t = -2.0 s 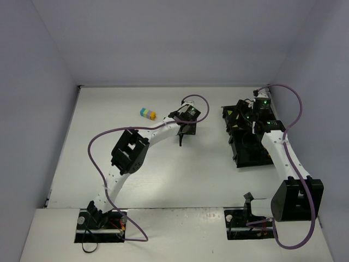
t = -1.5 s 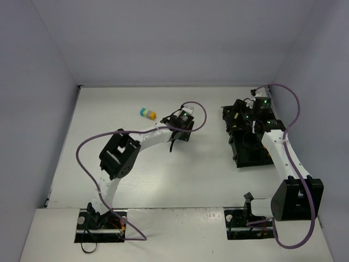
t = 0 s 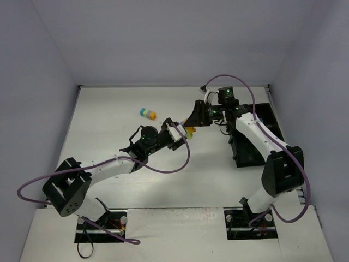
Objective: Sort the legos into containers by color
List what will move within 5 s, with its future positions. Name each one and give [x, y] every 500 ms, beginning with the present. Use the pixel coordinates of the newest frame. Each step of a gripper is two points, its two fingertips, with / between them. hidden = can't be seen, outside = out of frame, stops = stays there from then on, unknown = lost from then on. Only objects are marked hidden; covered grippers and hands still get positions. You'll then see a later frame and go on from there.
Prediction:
rounded orange lego: [190, 127] [190, 127] [190, 127] [191, 127] [198, 123] [228, 123] [259, 135] [266, 143] [266, 143] [266, 143] hidden
rounded lime lego: [189, 135] [189, 135] [189, 136] [189, 136] [186, 136] [184, 136] [182, 137] [182, 141] [183, 139] [188, 131] [193, 127]
purple flower lego: [183, 126] [183, 126] [183, 127] [183, 128] [180, 129] [178, 128] [176, 129] [177, 132] [178, 130] [183, 123] [187, 118]
long teal lego: [182, 134] [182, 134] [182, 135] [182, 135] [179, 136] [177, 136] [175, 137] [175, 139] [177, 137] [182, 130] [185, 126]
robot's left gripper: [182, 125]/[188, 135] [181, 126]/[187, 136] [181, 127]/[187, 137] [182, 127]/[188, 137] [178, 129]/[185, 138] [176, 129]/[183, 138] [174, 131]/[180, 140] [174, 133]/[180, 142] [176, 132]/[182, 141] [182, 122]/[188, 131] [185, 118]/[191, 128]
robot's right gripper: [184, 125]/[188, 125] [185, 126]/[189, 126] [186, 126]/[189, 126] [188, 127]/[191, 126] [195, 122]/[198, 122] [231, 120]/[235, 121] [265, 129]/[269, 132] [270, 137]/[274, 140] [250, 121]/[261, 128] [202, 120]/[210, 120] [188, 126]/[195, 125]

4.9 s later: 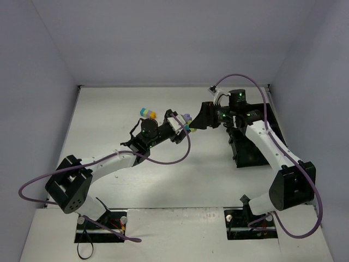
rounded lime lego: [193, 127] [193, 127] [196, 125] [220, 119] [233, 117] [236, 118] [236, 118] [237, 120] [240, 122] [241, 122] hidden
purple flower lego: [187, 118] [187, 118] [181, 122] [175, 122] [173, 122] [172, 123] [171, 124] [171, 124] [171, 124] [175, 124] [181, 123]
long teal lego: [185, 126] [185, 126] [181, 129] [176, 130] [174, 130] [172, 131] [172, 132] [172, 132] [172, 132] [175, 132] [180, 129]
robot's left gripper: [185, 118]/[191, 128] [185, 119]/[192, 128] [182, 122]/[188, 131] [173, 122]/[180, 131] [170, 122]/[177, 131] [169, 124]/[176, 133] [169, 124]/[176, 133] [169, 124]/[176, 133] [169, 124]/[176, 134] [172, 125]/[179, 134] [180, 122]/[185, 132]
robot's right gripper: [190, 126]/[197, 124] [190, 125]/[192, 125] [192, 125]/[194, 124] [214, 115]/[217, 116] [236, 116]/[240, 117] [236, 114]/[241, 115] [236, 114]/[240, 115] [236, 115]/[240, 116] [233, 114]/[243, 116] [219, 104]/[233, 107] [184, 115]/[195, 113]

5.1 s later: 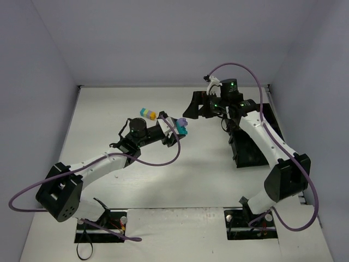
purple flower lego: [182, 122] [183, 121] [184, 121] [190, 124] [222, 135] [243, 142] [245, 158] stops
long teal lego: [181, 128] [182, 127] [182, 128] [183, 129] [182, 128] [181, 128] [181, 128] [184, 126] [187, 125] [192, 124] [228, 120]
robot's left gripper: [180, 122]/[185, 132] [181, 121]/[186, 131] [181, 121]/[186, 132] [180, 125]/[185, 135] [178, 125]/[184, 135] [179, 122]/[185, 132] [180, 122]/[185, 132] [183, 120]/[188, 131] [186, 119]/[191, 129] [183, 116]/[191, 129] [153, 120]/[169, 125]
robot's right gripper: [183, 115]/[195, 114] [181, 121]/[188, 119] [182, 121]/[184, 121] [190, 119]/[193, 119] [220, 129]/[224, 130] [243, 138]/[247, 140] [224, 123]/[237, 129] [186, 121]/[197, 120] [181, 122]/[188, 121] [187, 121]/[190, 121] [254, 105]/[258, 107]

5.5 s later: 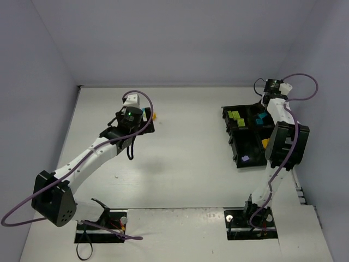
long teal lego: [263, 115] [255, 111] hidden hidden hidden hidden [255, 111] [255, 111] [255, 111] hidden [255, 111]
square teal lego: [143, 112] hidden hidden hidden hidden [170, 111] [175, 114] stops
square lime lego: [146, 113] hidden hidden hidden hidden [166, 114] [171, 117] stops
robot's left gripper: [135, 125]/[152, 123] [142, 120]/[158, 115] [144, 116]/[157, 109] [145, 118]/[154, 112] [144, 114]/[148, 114] [163, 108]/[166, 111] [170, 116]/[172, 120] stops
robot's right gripper: [263, 108]/[268, 112] [257, 101]/[267, 108] [238, 107]/[249, 113] [231, 115]/[242, 120] [224, 117]/[235, 121] [199, 109]/[208, 110] [177, 113]/[184, 112] [175, 114]/[182, 112] [180, 111]/[186, 109] [179, 113]/[186, 111] [174, 119]/[180, 116]

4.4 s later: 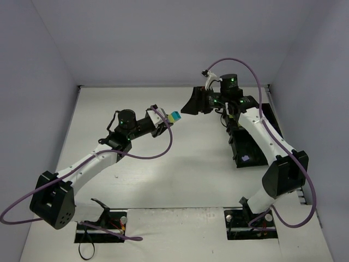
square teal lego: [176, 116] [176, 115] [176, 115] [178, 116] [219, 103] [255, 109] hidden hidden hidden hidden hidden
square lime lego: [171, 118] [171, 118] [171, 118] [172, 120] [172, 124] [168, 126] [169, 125] [173, 122] [179, 120] stops
robot's left gripper: [171, 117]/[173, 121] [171, 117]/[173, 121] [171, 117]/[173, 121] [171, 118]/[173, 122] [170, 125]/[172, 128] [166, 124]/[168, 128] [166, 127]/[168, 130] [173, 121]/[175, 125] [177, 119]/[179, 123] [178, 118]/[180, 122] [175, 118]/[180, 126]
robot's right gripper: [181, 111]/[188, 110] [175, 117]/[181, 115] [175, 118]/[177, 117] [177, 119]/[179, 118] [213, 102]/[217, 103] [262, 106]/[266, 109] [253, 107]/[262, 112] [202, 102]/[210, 102] [179, 116]/[186, 114] [176, 121]/[179, 121] [176, 121]/[178, 120]

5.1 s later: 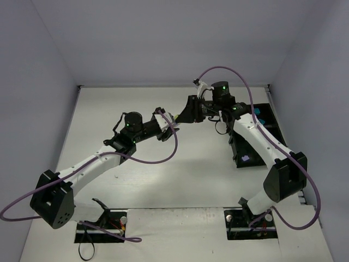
square lime lego: [178, 119] [178, 120] [188, 114] [222, 108] [239, 115] [242, 118] hidden hidden hidden hidden hidden
square purple lego: [174, 121] [174, 122] [174, 126] [172, 128] [171, 128] [174, 122] [177, 116] [179, 116] [179, 116] [179, 116] [182, 117]
robot's left gripper: [175, 118]/[179, 127] [175, 121]/[178, 125] [176, 122]/[178, 126] [171, 128]/[173, 132] [170, 126]/[172, 130] [173, 121]/[175, 124] [177, 115]/[179, 119] [179, 115]/[181, 119] [178, 114]/[182, 121] [177, 114]/[180, 121] [177, 117]/[180, 121]
robot's right gripper: [176, 121]/[178, 120] [176, 122]/[179, 122] [181, 120]/[183, 120] [221, 104]/[225, 105] [235, 110]/[246, 115] [205, 99]/[215, 101] [181, 115]/[188, 113] [175, 118]/[180, 116] [176, 117]/[179, 116] stops

